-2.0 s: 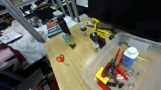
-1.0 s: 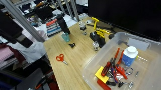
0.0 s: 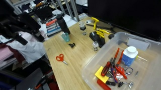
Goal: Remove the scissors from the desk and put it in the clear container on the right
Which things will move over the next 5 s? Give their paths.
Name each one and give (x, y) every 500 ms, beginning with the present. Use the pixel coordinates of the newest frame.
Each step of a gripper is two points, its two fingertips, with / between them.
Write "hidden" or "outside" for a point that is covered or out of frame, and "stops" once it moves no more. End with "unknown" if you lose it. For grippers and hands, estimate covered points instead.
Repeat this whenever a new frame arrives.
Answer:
gripper: (43, 40)/(27, 44) (52, 41)/(39, 47) (53, 41)/(40, 47) (56, 46)/(44, 52) (59, 50)/(49, 56) (59, 49)/(49, 56) (61, 55)/(52, 60) (63, 58)/(54, 63) (64, 58)/(55, 63) (65, 58)/(56, 63) (65, 58)/(57, 63)

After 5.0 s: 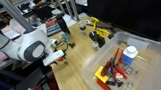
red-handled scissors: (62, 59) (61, 60) (58, 60) (62, 59) (65, 51) (71, 41) (71, 39) (72, 49) (72, 49) (77, 50) (90, 52)
gripper: (65, 58)/(57, 63) (63, 59)/(58, 63) (61, 61)/(59, 62) (65, 59)/(63, 60) (68, 51)/(66, 53) (75, 41)/(73, 43) (73, 41)/(71, 43) (73, 52)/(71, 53) (73, 52)/(71, 54) (78, 49)/(76, 50) (93, 49)/(90, 50)

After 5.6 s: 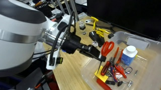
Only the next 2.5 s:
red-handled scissors: (105, 55) (107, 58) (111, 69) (111, 69) stops
gripper: (105, 59)/(102, 59) (107, 61)/(104, 61) (110, 65)/(105, 64) (112, 61)/(101, 60) (104, 51)/(94, 51) (86, 41)/(77, 43)

